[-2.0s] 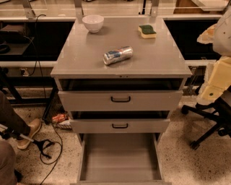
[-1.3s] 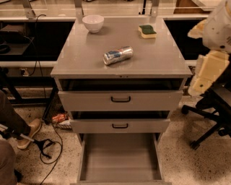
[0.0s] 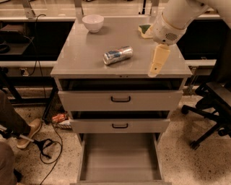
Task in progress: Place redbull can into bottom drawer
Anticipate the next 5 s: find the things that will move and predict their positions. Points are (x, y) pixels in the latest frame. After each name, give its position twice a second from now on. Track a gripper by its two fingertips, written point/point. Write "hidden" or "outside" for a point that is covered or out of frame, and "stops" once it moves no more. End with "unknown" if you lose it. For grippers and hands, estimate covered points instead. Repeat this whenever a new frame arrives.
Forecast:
silver and blue Red Bull can: (118, 56) (118, 56) (118, 56) (118, 56) (118, 56) (119, 56) (122, 55) (128, 63) (135, 72) (138, 81) (134, 92)
robot gripper: (152, 76)/(145, 35) (147, 71)/(138, 34) (139, 68)/(130, 33) (131, 68)/(122, 38) (126, 68)/(118, 44) (124, 63)/(119, 50) (126, 60)/(123, 49) (132, 68)/(130, 57) (139, 76)/(137, 66) (142, 86)/(140, 75) (137, 97)/(135, 87)

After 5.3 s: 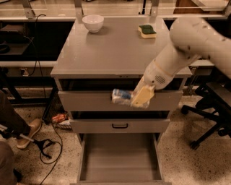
silver and blue Red Bull can: (131, 99) (121, 115) (117, 128) (114, 145) (112, 153) (110, 156) (110, 154) (111, 154) (111, 154) (111, 155) (109, 156)
robot gripper: (134, 105)/(132, 95) (123, 122)/(123, 111) (119, 134)/(121, 123) (115, 151)/(118, 141) (112, 159)/(116, 149) (110, 161)/(114, 152) (111, 159)/(114, 151) (111, 160)/(114, 151) (111, 160)/(114, 152) (110, 160)/(114, 152) (108, 161)/(112, 154)

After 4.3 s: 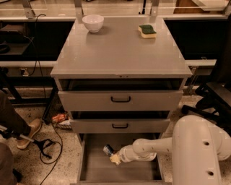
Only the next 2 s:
silver and blue Red Bull can: (112, 155) (110, 155) (107, 156) (103, 158) (101, 164)
robot gripper: (111, 160)/(114, 152) (109, 161)/(113, 153) (106, 161)/(110, 154) (103, 162)/(108, 155) (101, 164)/(108, 156)

